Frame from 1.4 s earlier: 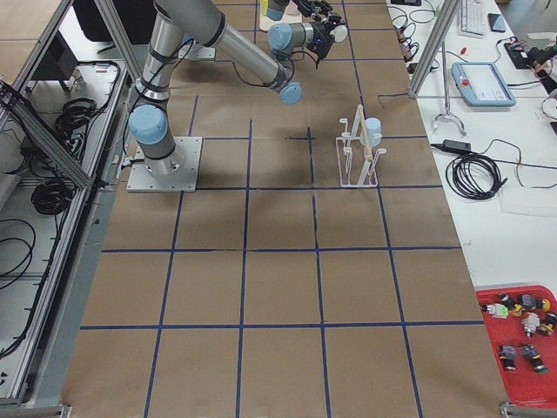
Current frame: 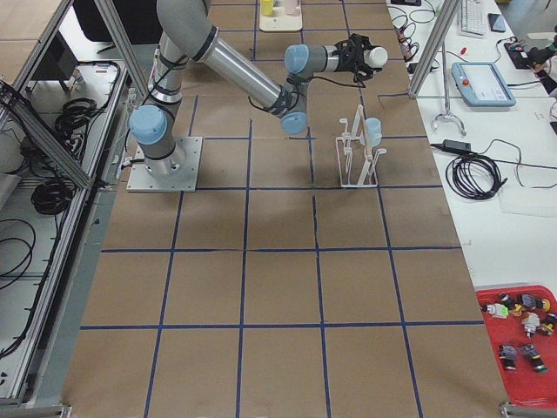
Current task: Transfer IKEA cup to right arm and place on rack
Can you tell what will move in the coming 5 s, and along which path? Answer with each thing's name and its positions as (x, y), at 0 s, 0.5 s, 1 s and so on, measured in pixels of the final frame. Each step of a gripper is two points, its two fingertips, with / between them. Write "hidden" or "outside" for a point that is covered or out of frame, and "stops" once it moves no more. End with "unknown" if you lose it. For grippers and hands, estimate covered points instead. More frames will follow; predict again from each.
white cup: (376, 57) (388, 89) (391, 112) (392, 130) (392, 133) (391, 137) (390, 140) (389, 141) (388, 143) (382, 152) (377, 160)
robot's left gripper: outside/(345, 1) outside/(343, 5) outside outside outside stops
robot's right gripper: (380, 50)/(382, 69) (392, 80)/(396, 97) (398, 111)/(402, 127) (397, 120)/(401, 136) (398, 127)/(402, 143) (398, 129)/(402, 144) (395, 130)/(399, 146) (394, 133)/(398, 148) (392, 135)/(396, 150) (391, 134)/(396, 150) (391, 129)/(397, 150)

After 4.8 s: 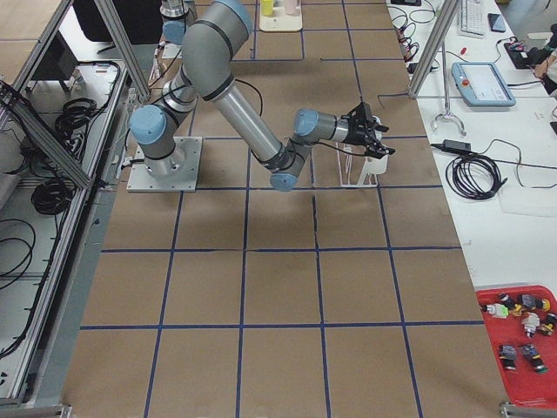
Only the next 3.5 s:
robot's right gripper: (390, 131)/(395, 152) (394, 122)/(400, 143) (387, 97)/(393, 119) (360, 85)/(363, 106) (314, 75)/(315, 96) (288, 62)/(289, 81) (275, 60)/(275, 77) (272, 61)/(273, 77)

